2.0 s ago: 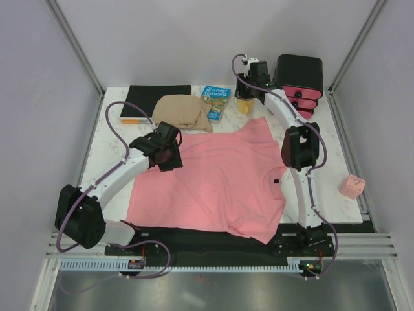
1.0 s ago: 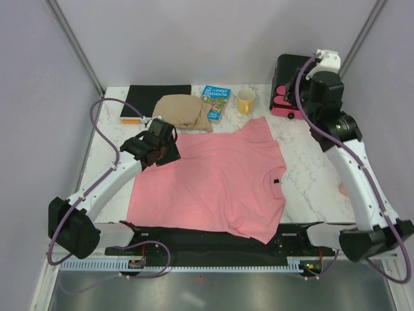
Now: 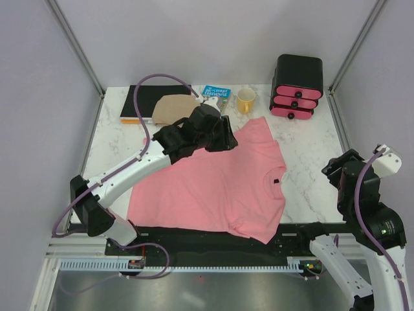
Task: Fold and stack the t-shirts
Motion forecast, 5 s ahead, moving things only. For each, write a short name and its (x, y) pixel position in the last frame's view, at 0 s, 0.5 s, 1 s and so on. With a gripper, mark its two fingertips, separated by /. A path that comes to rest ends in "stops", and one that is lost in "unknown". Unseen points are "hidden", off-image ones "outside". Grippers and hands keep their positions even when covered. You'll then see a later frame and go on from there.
robot's left gripper: (226, 144)/(237, 143) (277, 155)/(286, 155) (296, 171)/(304, 171) (267, 170)/(275, 170) (237, 151)/(245, 151) (221, 155)/(229, 154) (211, 160)/(219, 160) (205, 165)/(213, 164) (206, 157)/(213, 156) stops
robot's right gripper: (331, 159)/(345, 169) (343, 169)/(355, 181) (336, 168)/(348, 180) (327, 165)/(337, 175) (313, 125)/(324, 131) (331, 127)/(343, 133) (351, 148)/(363, 157) (354, 166)/(365, 180) (353, 181)/(365, 198) (357, 180)/(370, 199) (356, 179)/(369, 199)

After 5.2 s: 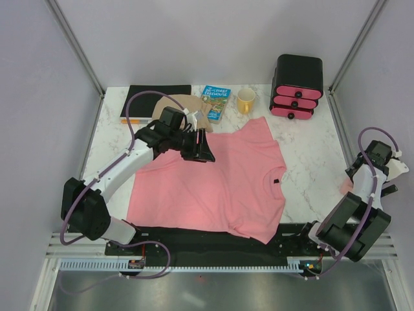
small pink cube: (353, 187) (350, 183) (346, 173) hidden (345, 168) (346, 169) (346, 168) (345, 167) (345, 166) stops
robot's right gripper: (355, 181)/(368, 200) (346, 173)/(357, 190) (322, 159)/(335, 174) (322, 155)/(335, 171) (331, 160)/(345, 178) (346, 173)/(358, 191) (342, 170)/(355, 187) (332, 166)/(347, 182) (332, 164)/(347, 179) (336, 162)/(350, 177) (337, 162)/(351, 176)

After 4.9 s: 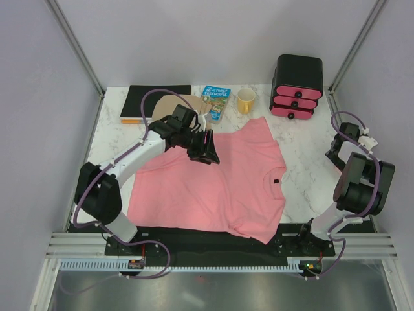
small pink cube: (345, 164) (341, 159) (330, 145) (319, 130) (315, 127) (314, 127) hidden hidden hidden (314, 126) (314, 126)
robot's left gripper: (211, 162)/(219, 162) (212, 163)/(219, 162) (212, 160)/(220, 160) (210, 160)/(218, 160) (207, 156)/(216, 155) (202, 155)/(211, 154) (189, 148)/(198, 146) (166, 150)/(176, 146) (147, 148)/(158, 142) stops
robot's right gripper: (336, 162)/(350, 177) (338, 160)/(348, 170) (314, 142)/(326, 149) (312, 125)/(324, 131) (306, 127)/(318, 133) (305, 129)/(320, 136) (307, 122)/(324, 131) (279, 134)/(297, 138) (265, 117)/(281, 120) (256, 126)/(272, 128) (261, 126)/(266, 126)

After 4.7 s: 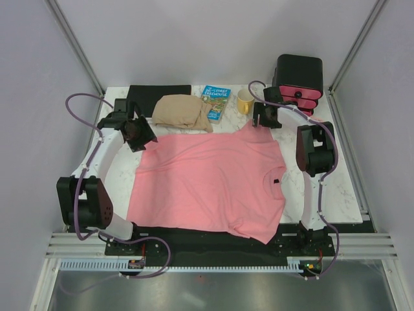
robot's left gripper: (146, 147)/(156, 140) (146, 150)/(156, 144) (145, 146)/(155, 140) (144, 134)/(154, 128) (143, 141)/(153, 135) (145, 143)/(151, 140) (145, 140)/(146, 140) (142, 130)/(146, 128) (142, 130)/(147, 128) (145, 130)/(150, 127) (148, 132)/(151, 131)
robot's right gripper: (256, 126)/(271, 127) (263, 125)/(263, 125) (263, 126)/(263, 126) (262, 125)/(262, 125) (261, 125)/(261, 125) (261, 126)/(261, 126) (264, 123)/(264, 123) stops

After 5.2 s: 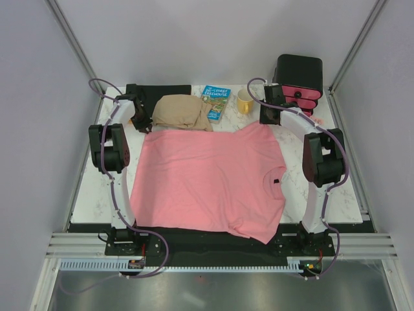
robot's left gripper: (148, 132)/(150, 131) (148, 128)/(148, 128) (145, 119)/(145, 119) (147, 126)/(147, 126) stops
robot's right gripper: (264, 121)/(264, 121) (264, 121)/(264, 121) (265, 116)/(265, 116) (266, 126)/(266, 126) (265, 143)/(274, 143) (259, 120)/(271, 120) (253, 128)/(264, 128) (252, 128)/(263, 128) (251, 126)/(262, 127) (254, 134)/(260, 134) (258, 133)/(258, 133)

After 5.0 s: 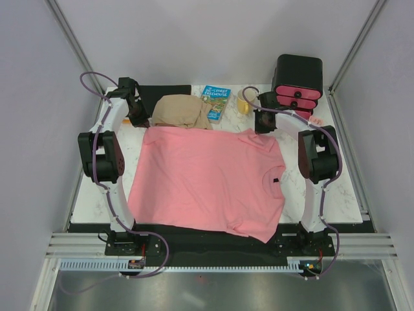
pink t-shirt: (209, 179) (209, 179) (209, 179) (209, 179) (209, 179) (209, 179) (209, 178) (209, 174) (209, 168) stops
robot's left gripper: (149, 126)/(149, 126) (149, 126)/(149, 126) (150, 126)/(150, 126) (150, 126)/(150, 126) (150, 127)/(150, 127) (150, 127)/(150, 127) (150, 124)/(150, 124) (142, 116)/(142, 116) (141, 116)/(141, 116) (140, 115)/(140, 115) (144, 110)/(144, 110)
robot's right gripper: (258, 132)/(258, 132) (263, 128)/(273, 128) (269, 134)/(279, 135) (269, 138)/(278, 139) (274, 139)/(275, 139) (274, 136)/(274, 136) (273, 127)/(273, 127) (276, 111)/(276, 111) (276, 94)/(276, 94) (271, 93)/(271, 93) (269, 99)/(269, 99)

